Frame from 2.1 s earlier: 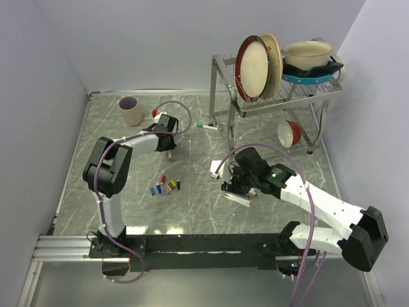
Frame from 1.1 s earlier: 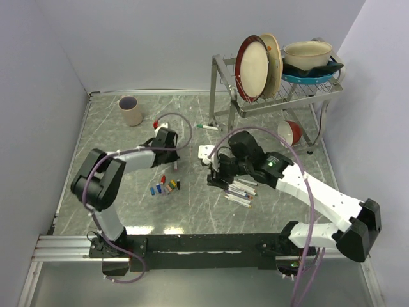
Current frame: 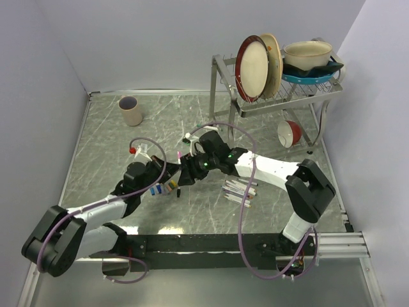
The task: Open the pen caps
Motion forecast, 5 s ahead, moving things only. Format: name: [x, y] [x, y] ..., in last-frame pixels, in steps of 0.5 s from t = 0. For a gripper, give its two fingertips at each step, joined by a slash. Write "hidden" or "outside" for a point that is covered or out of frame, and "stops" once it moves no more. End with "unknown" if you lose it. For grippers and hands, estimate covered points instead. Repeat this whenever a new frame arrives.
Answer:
white marker with pink tip: [181, 168] [182, 168] [183, 167] [184, 169] [185, 173] [184, 175] [181, 177] [181, 186] [185, 189] hidden hidden
pink pen cap: [179, 154] [178, 155] [178, 155] [177, 159] [177, 164] [178, 166] hidden hidden hidden hidden [152, 178]
robot's left gripper: [181, 166]/[181, 165] [182, 166]/[182, 166] [184, 168]/[184, 168] [174, 166]/[180, 162] [173, 168]/[178, 165] [179, 167]/[180, 166] [168, 164]/[168, 163] [139, 160]/[139, 160] [146, 182]/[147, 182] [147, 183]/[152, 178] [143, 176]/[152, 166]
robot's right gripper: [178, 184]/[186, 179] [181, 182]/[185, 180] [183, 181]/[184, 180] [185, 181]/[185, 180] [187, 187]/[188, 186] [188, 189]/[189, 188] [181, 187]/[181, 185] [188, 197]/[189, 195] [201, 199]/[201, 197] [223, 204]/[223, 201] [230, 199]/[230, 197]

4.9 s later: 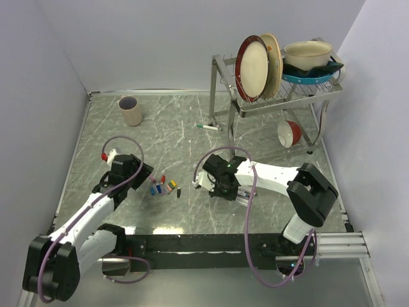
robot's left gripper: [143, 177]/[152, 168] [142, 175]/[151, 165] [140, 171]/[151, 160] [140, 171]/[151, 159] [145, 170]/[156, 159] [155, 169]/[167, 160] [175, 138]/[190, 135] [178, 121]/[191, 129] [191, 113]/[196, 124] [196, 117]/[197, 128] [199, 121]/[200, 131]
robot's right gripper: [230, 199]/[230, 197] [229, 201]/[230, 199] [230, 205]/[231, 203] [230, 205]/[231, 202] [229, 205]/[230, 198] [227, 195]/[228, 186] [231, 186]/[234, 175] [235, 185]/[237, 173] stops

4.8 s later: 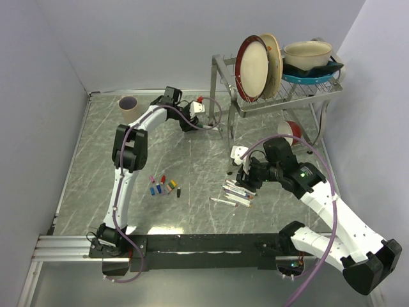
white marker with green tip: [209, 127] [209, 127] [208, 128] [200, 143] [193, 149] [191, 150] [190, 152] [185, 152] hidden [183, 147] [176, 160]
green pen cap: [199, 126] hidden hidden hidden hidden hidden [179, 152] [173, 154] hidden [181, 162] [179, 175]
robot's left gripper: [197, 119]/[198, 130] [201, 121]/[202, 130] [201, 127]/[201, 129] [190, 141]/[190, 143] [180, 147]/[180, 154] [189, 149]/[189, 156] [191, 152]/[191, 156] [190, 154]/[190, 154] [183, 143]/[183, 143] [183, 148]/[183, 148] [176, 164]/[176, 164]
robot's right gripper: [235, 184]/[238, 172] [235, 184]/[238, 173] [235, 184]/[238, 173] [236, 184]/[238, 172] [236, 184]/[239, 172] [236, 184]/[239, 172] [236, 184]/[239, 172] [236, 185]/[238, 173] [236, 190]/[238, 177] [224, 199]/[223, 175] [181, 163]/[185, 148]

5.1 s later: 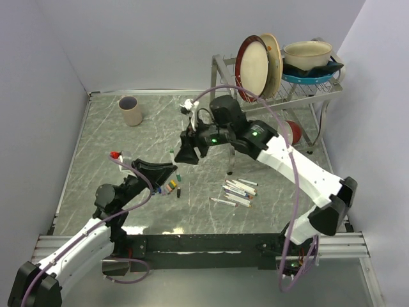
white marker with green tip: [174, 162] [175, 164] [177, 160] [179, 159] [180, 161] [180, 153] [189, 127] [200, 133] [209, 167] [210, 179] [210, 180]
green pen cap: [178, 177] [179, 179] [182, 174] [184, 172] [184, 173] [184, 166] [191, 178] hidden hidden hidden [164, 184]
robot's left gripper: [176, 165]/[176, 165] [175, 165]/[175, 165] [176, 161]/[182, 170] [187, 170]/[189, 176] [187, 172]/[188, 173] [187, 165]/[188, 166] [192, 164]/[192, 165] [190, 178]/[191, 178] [164, 184]/[165, 184] [162, 182]/[164, 181] [156, 181]/[161, 178]
robot's right gripper: [174, 160]/[180, 149] [163, 161]/[165, 159] [165, 153]/[166, 151] [167, 155]/[167, 153] [167, 157]/[168, 156] [170, 146]/[170, 144] [176, 135]/[177, 133] [189, 110]/[190, 108] [204, 167]/[204, 166] [205, 179]/[206, 177] [205, 179]/[206, 177]

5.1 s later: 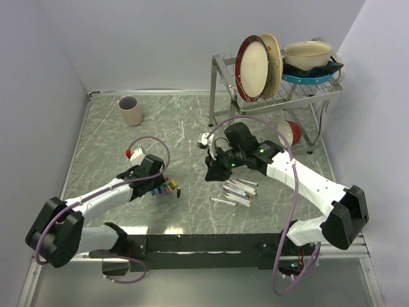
white marker with green tip: [210, 180] [210, 180] [207, 183] [204, 183] [203, 185] [198, 192] [205, 204] hidden hidden [228, 200] [229, 201]
robot's left gripper: [155, 181]/[161, 178] [171, 173]/[183, 171] [195, 182]/[202, 193] [203, 182]/[208, 189] [205, 186]/[205, 186] [199, 197]/[199, 197] [206, 210]/[206, 210] [212, 217]/[212, 217] [187, 178]/[201, 182] [153, 168]/[173, 167] [151, 168]/[171, 166]
robot's right gripper: [205, 179]/[206, 177] [205, 179]/[205, 177] [199, 177]/[200, 176] [195, 175]/[196, 174] [196, 178]/[199, 173] [209, 186]/[209, 167] [219, 211]/[211, 193] [213, 212]/[210, 208] [220, 202]/[219, 201] [231, 200]/[231, 198] [233, 201]/[234, 199]

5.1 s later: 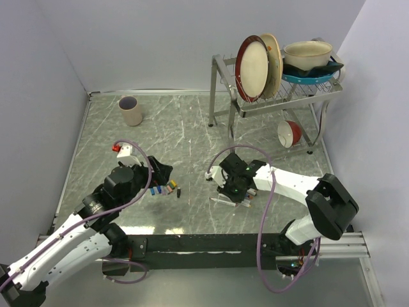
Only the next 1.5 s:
robot's left gripper: [151, 168]/[171, 166] [151, 168]/[171, 166] [143, 161]/[164, 157] [122, 146]/[147, 141]
robot's right gripper: [233, 201]/[234, 198] [233, 201]/[236, 196] [261, 173]/[275, 162] [297, 147]/[323, 147]

